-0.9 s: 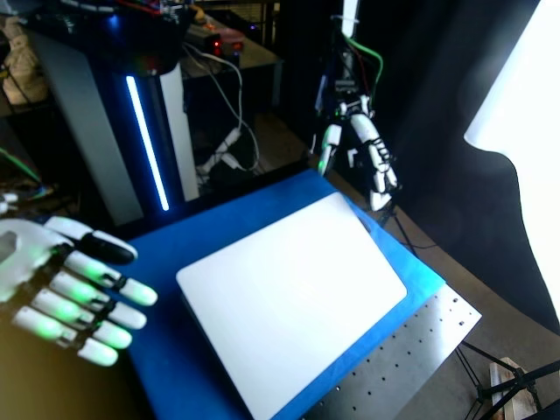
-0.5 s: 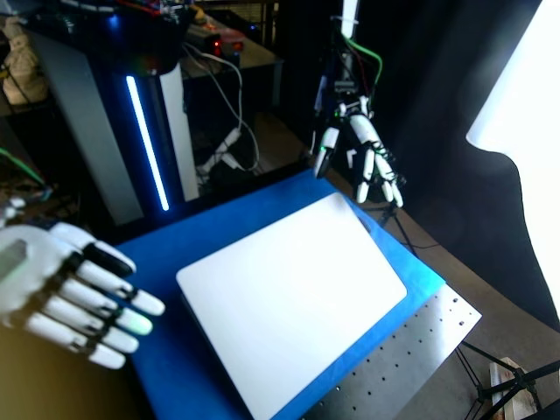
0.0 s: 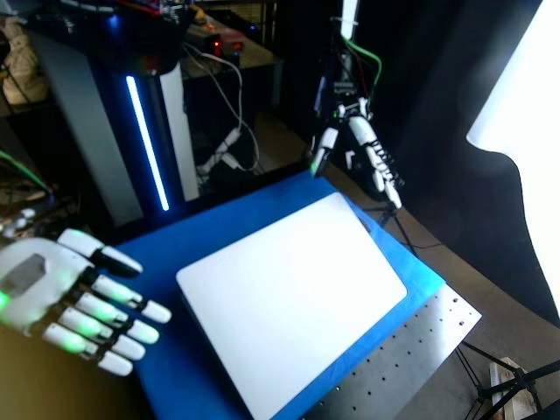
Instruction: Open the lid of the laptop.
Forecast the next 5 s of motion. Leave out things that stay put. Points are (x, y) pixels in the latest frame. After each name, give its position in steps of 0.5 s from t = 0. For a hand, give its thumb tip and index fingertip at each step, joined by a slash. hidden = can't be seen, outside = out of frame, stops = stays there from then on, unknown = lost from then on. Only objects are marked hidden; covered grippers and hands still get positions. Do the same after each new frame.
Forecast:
silver laptop: (291, 299) (291, 299) (291, 299) (291, 299) (292, 298) (293, 298) (294, 298) (294, 298) (294, 298) (298, 299) (305, 299)
left robot hand: (141, 270)/(169, 317) (147, 260)/(177, 307) (157, 251)/(181, 300) (208, 230)/(224, 259) (220, 226)/(240, 252) (226, 230)/(258, 254) (231, 233)/(269, 255) (231, 234)/(270, 255) (231, 232)/(271, 254) (231, 230)/(272, 253) (230, 227)/(273, 251)
right robot hand: (312, 175)/(398, 207) (309, 171)/(399, 207) (307, 173)/(396, 210) (304, 174)/(391, 213) (303, 173)/(391, 214) (303, 175)/(390, 215) (304, 178)/(389, 217) (307, 194)/(399, 231) (315, 206)/(408, 243) (334, 212)/(439, 243) (361, 218)/(489, 240)

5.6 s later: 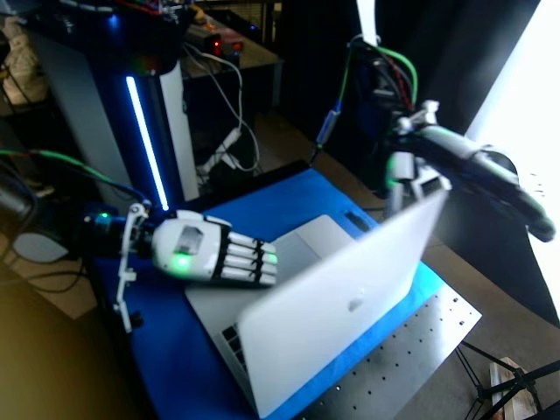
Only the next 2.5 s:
silver laptop: (313, 300) (339, 323) (318, 314) (324, 316) stops
left robot hand: (230, 225)/(275, 249) (229, 220)/(276, 237) (233, 214)/(277, 233) (228, 210)/(276, 231) (194, 201)/(232, 229) (150, 209)/(167, 249)
right robot hand: (393, 226)/(549, 236) (480, 288)/(558, 276) (437, 266)/(558, 262) (365, 203)/(510, 219) (318, 166)/(443, 195) (299, 145)/(408, 186)

